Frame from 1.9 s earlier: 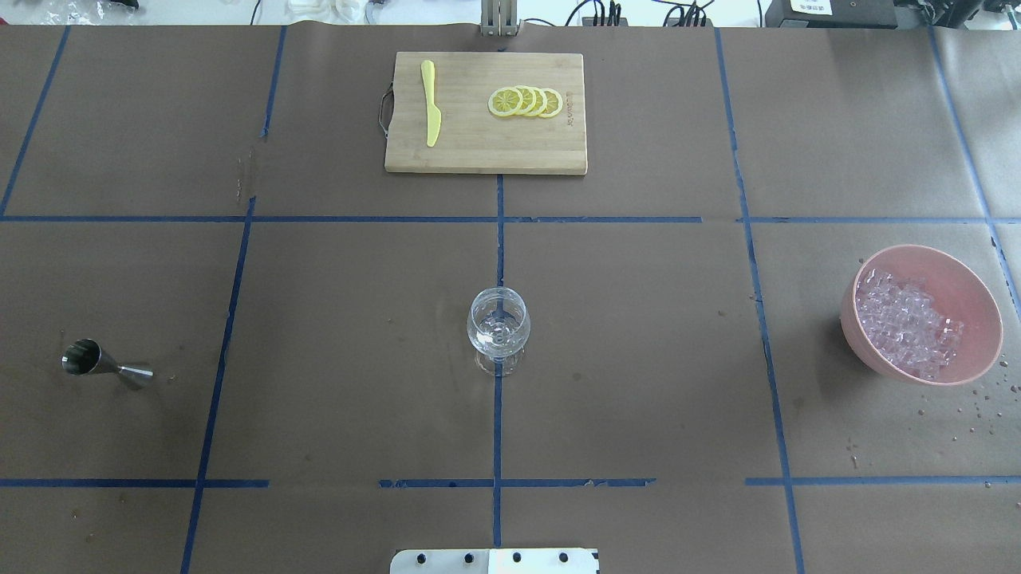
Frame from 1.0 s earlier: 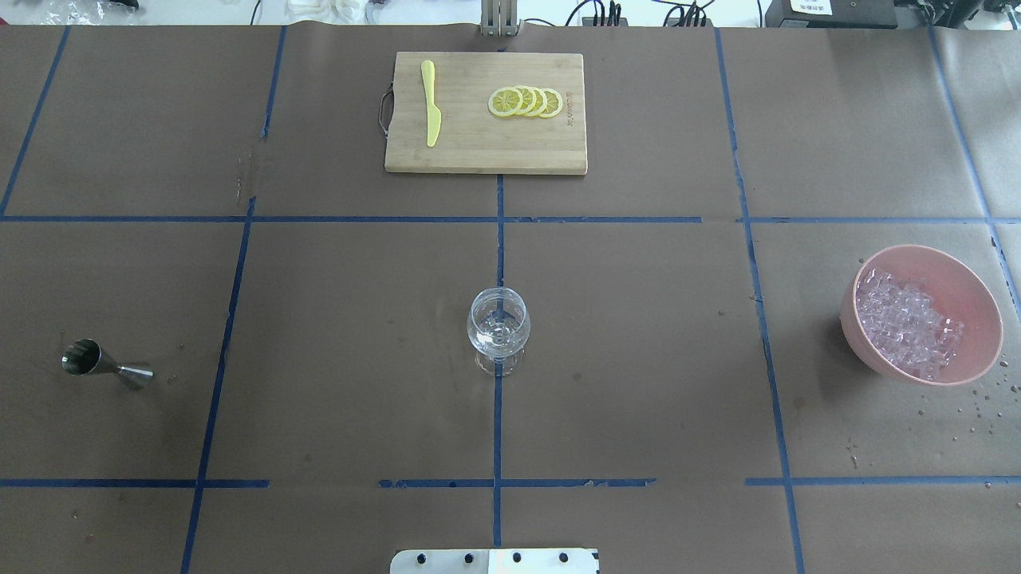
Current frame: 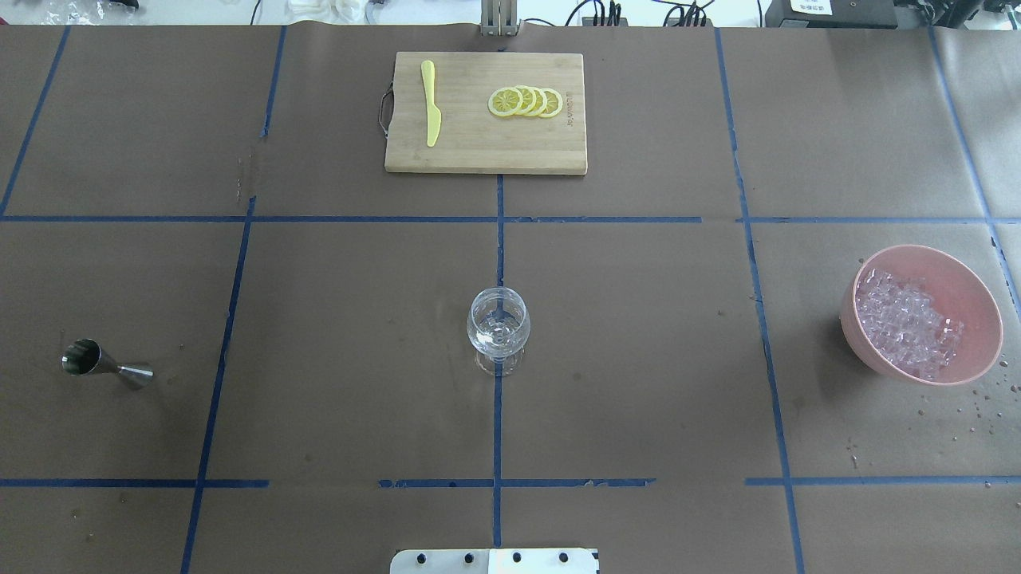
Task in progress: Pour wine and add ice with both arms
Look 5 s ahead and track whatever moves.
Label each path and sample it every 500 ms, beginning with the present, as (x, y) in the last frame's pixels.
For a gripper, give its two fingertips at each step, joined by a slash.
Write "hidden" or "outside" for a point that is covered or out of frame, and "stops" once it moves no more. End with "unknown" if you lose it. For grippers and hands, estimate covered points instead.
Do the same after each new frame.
robot's left gripper: outside outside outside outside outside/(36, 356) (14, 372)/(68, 392) (51, 397)/(102, 419) (73, 390)/(126, 412) (82, 371)/(141, 389) (84, 358)/(146, 370) (93, 355)/(150, 365)

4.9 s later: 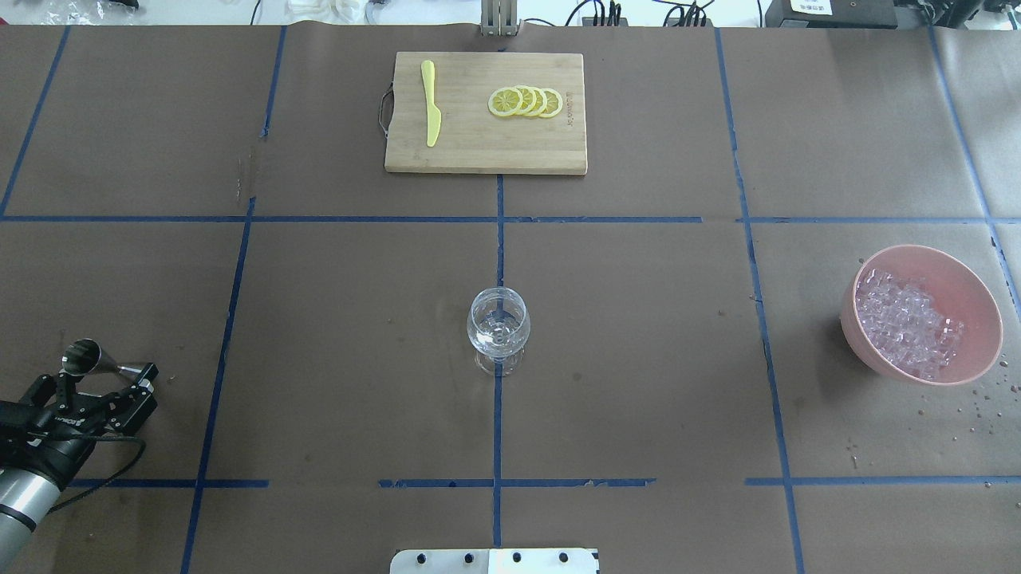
steel jigger: (105, 364) (105, 364) (105, 364) (105, 364) (102, 362) (98, 357) (122, 352) (183, 347) (270, 342) (356, 337) (416, 317)
robot's left gripper: (93, 356)/(151, 365) (96, 351)/(144, 358) (109, 350)/(135, 354) (112, 353)/(135, 357) (115, 354)/(129, 356) (108, 349)/(122, 351) (132, 343)/(146, 347) (201, 336)/(216, 343) (293, 336)/(307, 344) (380, 332)/(394, 341) (415, 305)/(428, 316)

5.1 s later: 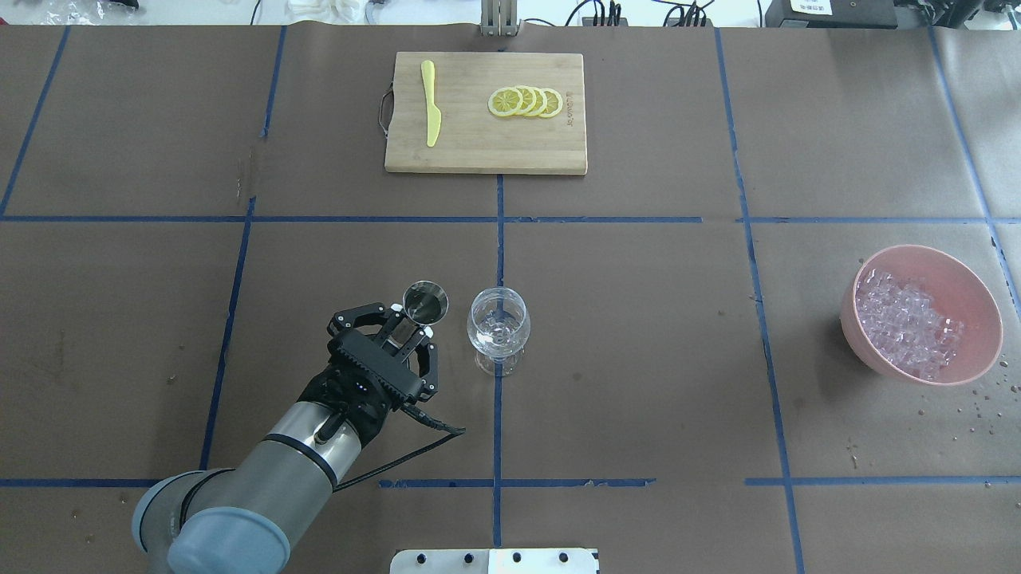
steel jigger: (424, 312) (445, 310) (450, 302) (454, 295) (454, 288) (448, 283) (441, 278) (442, 272) (444, 269) (446, 263) (431, 252)
robot's left gripper: (418, 303)/(432, 313) (435, 295)/(447, 307) (442, 286)/(452, 299) (443, 279)/(451, 293) (443, 270)/(448, 285) (436, 267)/(439, 282) (436, 261)/(436, 276) (440, 255)/(437, 270) (443, 254)/(438, 269) (443, 244)/(440, 259) (415, 237)/(423, 252)
robot's right gripper: outside outside outside outside outside outside outside outside outside outside (995, 226)/outside

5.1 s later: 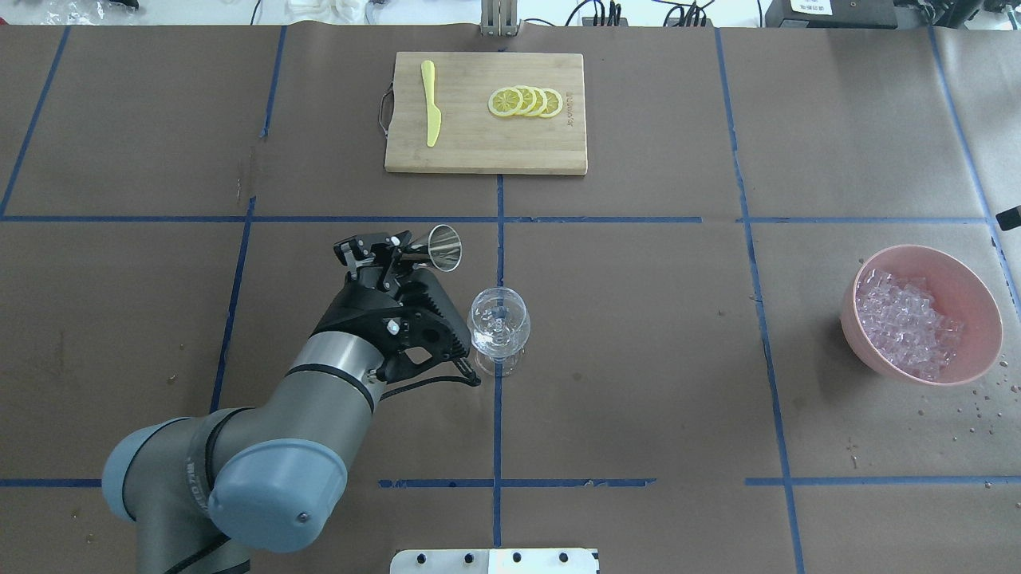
steel jigger: (428, 250) (342, 262) (232, 288) (206, 301) (179, 314) (153, 327) (155, 336) (156, 340) (156, 340) (156, 344) (155, 349)
robot's left gripper: (405, 240)/(414, 254) (333, 261)/(347, 271) (214, 286)/(229, 293) (163, 304)/(177, 308) (162, 318)/(176, 321) (167, 326)/(180, 329) (168, 330)/(182, 333) (168, 333)/(182, 337) stops
robot's right gripper: (989, 227)/outside (964, 232)/(1009, 227) stops

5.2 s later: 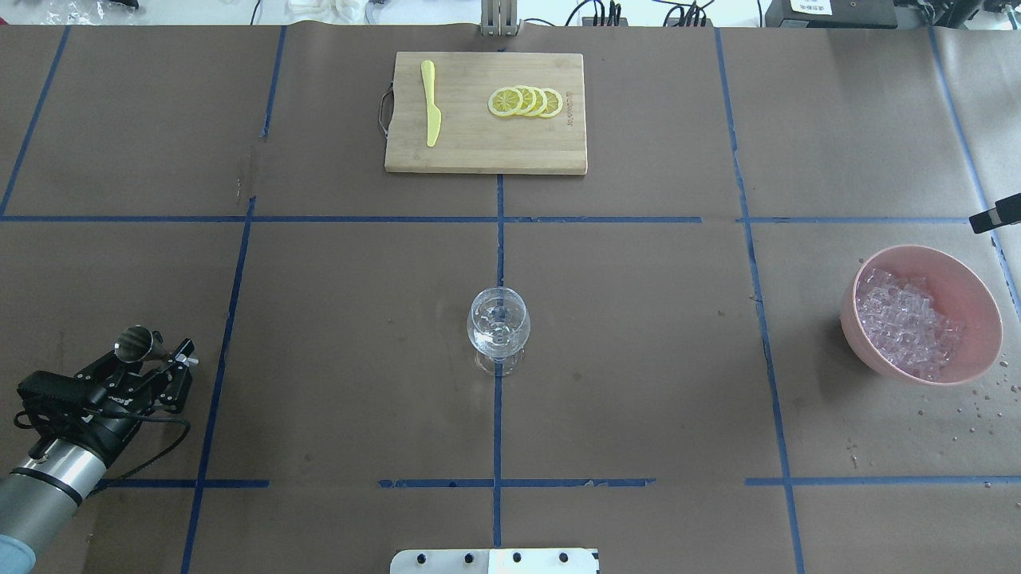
robot's left gripper: (162, 337)/(190, 343) (142, 347)/(198, 367) (94, 365)/(149, 394) (15, 333)/(72, 369) outside/(22, 320) outside/(24, 253) outside/(33, 259) outside/(39, 266) stops
robot's right gripper: (963, 229)/(1009, 220) (963, 229)/(1010, 221) (963, 229)/(1010, 220) (964, 229)/(1010, 220) (964, 229)/(1011, 220) (956, 233)/(1005, 222) (924, 257)/(976, 249) (890, 290)/(945, 285) (880, 306)/(934, 308) (884, 310)/(931, 313) (897, 312)/(914, 313)

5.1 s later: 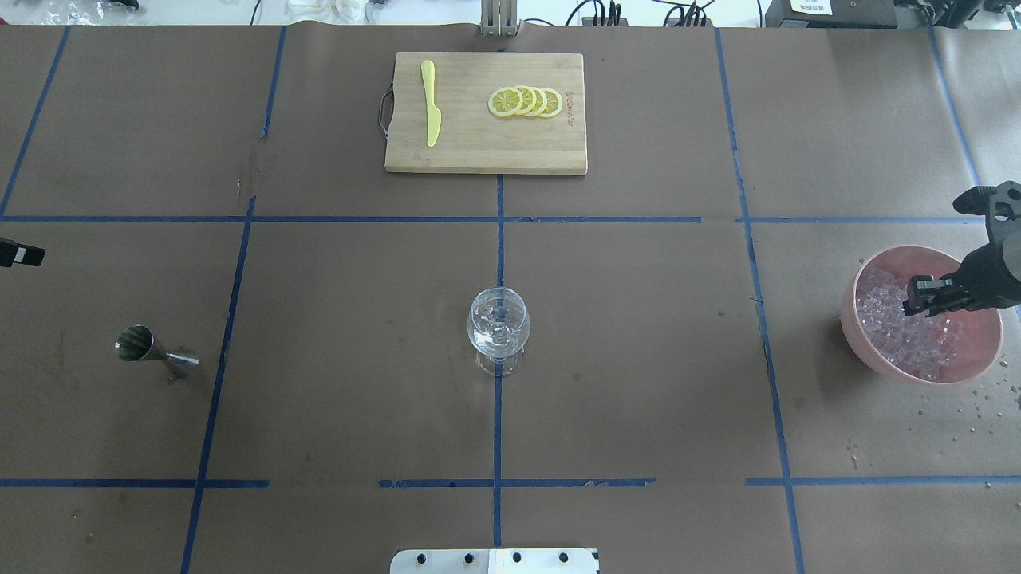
clear ice cube: (909, 311) (856, 286) (802, 262) (674, 279) (527, 307) (496, 317) (497, 326) stops
robot's left gripper: outside/(42, 259) outside/(39, 258) outside/(35, 258) outside/(27, 265) outside/(28, 265) outside/(27, 265) outside/(28, 264) outside/(27, 265) outside/(21, 260) outside outside
robot's right gripper: (897, 312)/(913, 313) (885, 294)/(901, 295) (802, 253)/(817, 258) (639, 270)/(655, 279) (507, 301)/(524, 311) (484, 310)/(502, 320) (480, 306)/(502, 318) (485, 275)/(540, 307) (644, 222)/(705, 255) (855, 211)/(917, 225) (1003, 223)/outside

